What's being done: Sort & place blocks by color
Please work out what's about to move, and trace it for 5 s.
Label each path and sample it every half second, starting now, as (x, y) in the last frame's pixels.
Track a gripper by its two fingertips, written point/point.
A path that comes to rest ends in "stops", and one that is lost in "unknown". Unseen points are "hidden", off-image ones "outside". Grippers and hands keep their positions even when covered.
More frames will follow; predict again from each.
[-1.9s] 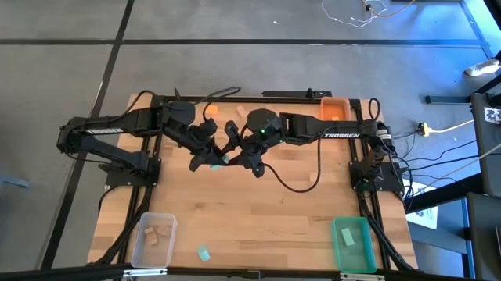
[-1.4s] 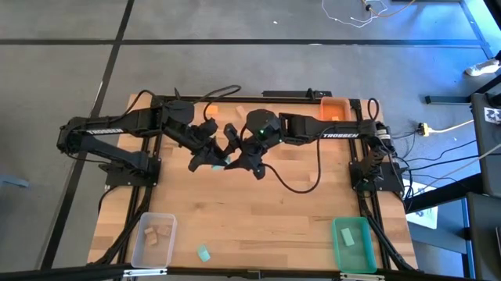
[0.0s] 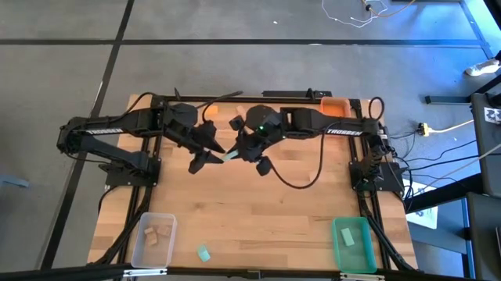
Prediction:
teal block: (232, 155) (269, 152) hidden hidden hidden (352, 240) (338, 237) stops
robot's left gripper: (225, 153)/(223, 162) (213, 131)/(214, 141) (211, 129)/(212, 140) (211, 129)/(212, 140) (212, 129)/(214, 139) (212, 129)/(214, 139) (202, 137)/(203, 146) (194, 131)/(199, 139) (193, 125)/(198, 132) (195, 114)/(200, 121) (184, 104)/(192, 107)
robot's right gripper: (230, 158)/(228, 155) (274, 144)/(275, 141) (299, 180)/(300, 177) (357, 225)/(360, 223) (350, 245)/(352, 243) (347, 243)/(353, 240) (345, 249)/(351, 245) (318, 207)/(324, 204) (298, 154)/(304, 153) (273, 114)/(278, 111) (276, 97)/(281, 94)

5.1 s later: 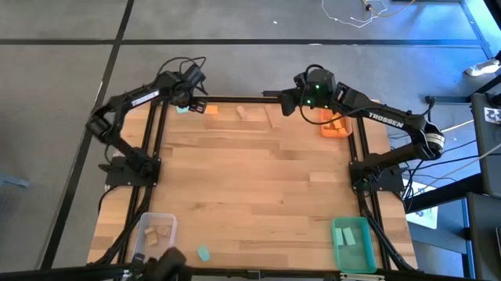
teal block: (183, 108) (183, 108) (183, 108) (183, 108) (183, 108) (183, 108) (186, 110) (193, 117) (202, 125) (210, 133) (214, 136)
robot's left gripper: (183, 104)/(191, 107) (194, 93)/(201, 94) (188, 93)/(189, 93) (185, 102)/(185, 102) (185, 105)/(185, 105) (185, 104)/(185, 104) (187, 108)/(187, 108) (198, 116)/(198, 116) (215, 134)/(215, 134) (223, 140)/(223, 140) (214, 134)/(214, 134)
robot's right gripper: (277, 95)/(282, 92) (278, 94)/(283, 90) (278, 94)/(283, 90) (280, 92)/(284, 88) (283, 88)/(288, 84) stops

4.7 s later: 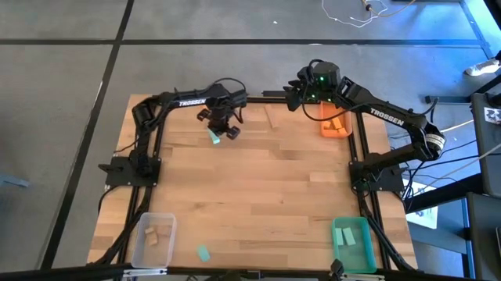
robot's right gripper: (284, 87)/(288, 83) (283, 87)/(288, 83) (283, 87)/(288, 83) (283, 87)/(288, 83) (283, 87)/(288, 83) (283, 87)/(288, 83) (283, 87)/(288, 83) (280, 91)/(285, 87) (277, 115)/(276, 109) (280, 123)/(278, 116) (287, 128)/(287, 121)

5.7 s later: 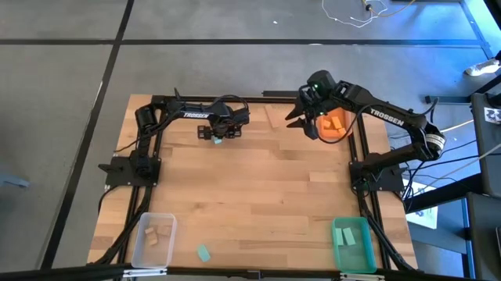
teal block: (217, 137) (219, 137) (220, 136) (233, 138) (255, 141) (273, 143) (280, 143) stops
robot's left gripper: (212, 138)/(225, 137) (212, 140)/(224, 139) (214, 139)/(220, 140) (226, 138)/(230, 141) (254, 142)/(255, 147) (272, 146)/(272, 151) (279, 145)/(279, 148) stops
robot's right gripper: (287, 127)/(285, 120) (286, 126)/(285, 119) (286, 126)/(285, 119) (296, 131)/(295, 124) (317, 135)/(316, 127) (316, 135)/(315, 126) (301, 142)/(297, 134) (289, 136)/(287, 127) (290, 143)/(288, 135) (290, 143)/(288, 134) (291, 153)/(286, 139)

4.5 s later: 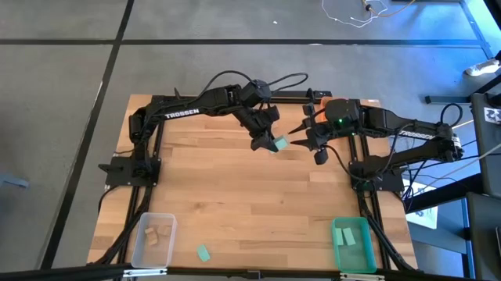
teal block: (279, 144) (278, 145) (279, 147) (280, 149) (284, 148) (298, 158) (324, 189) (350, 220) (361, 234) (359, 236) (353, 247)
robot's left gripper: (278, 146)/(278, 150) (278, 146)/(278, 150) (278, 150)/(278, 153) (278, 150)/(278, 154) (277, 148)/(277, 154) (271, 132)/(271, 139) (270, 129)/(269, 137) (264, 131)/(263, 139) (263, 131)/(262, 139) (263, 130)/(262, 139) (257, 130)/(257, 138)
robot's right gripper: (290, 143)/(288, 134) (291, 153)/(286, 139) (283, 156)/(277, 143) (276, 158)/(271, 148) (276, 156)/(273, 149) (299, 150)/(297, 142) (349, 184)/(350, 178) (365, 224)/(368, 219) (357, 241)/(361, 236) (354, 240)/(359, 234) (353, 249)/(357, 243)

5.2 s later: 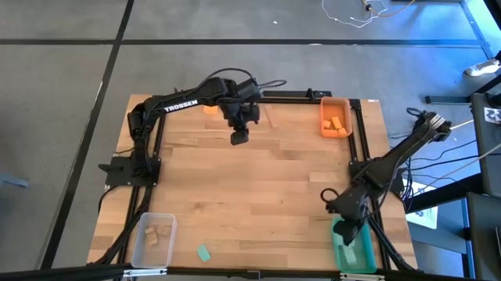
robot's left gripper: (246, 132)/(247, 140) (223, 164)/(222, 173) (213, 189)/(215, 199) (200, 219)/(211, 221) (200, 240)/(211, 240) (197, 245)/(208, 244) (195, 254)/(206, 251) (198, 253)/(209, 250) (202, 249)/(212, 246) (206, 248)/(212, 247) (202, 244)/(210, 244)
robot's right gripper: (346, 246)/(351, 240) (331, 200)/(337, 194) (328, 195)/(332, 187) (324, 190)/(327, 180) (320, 194)/(323, 184) stops

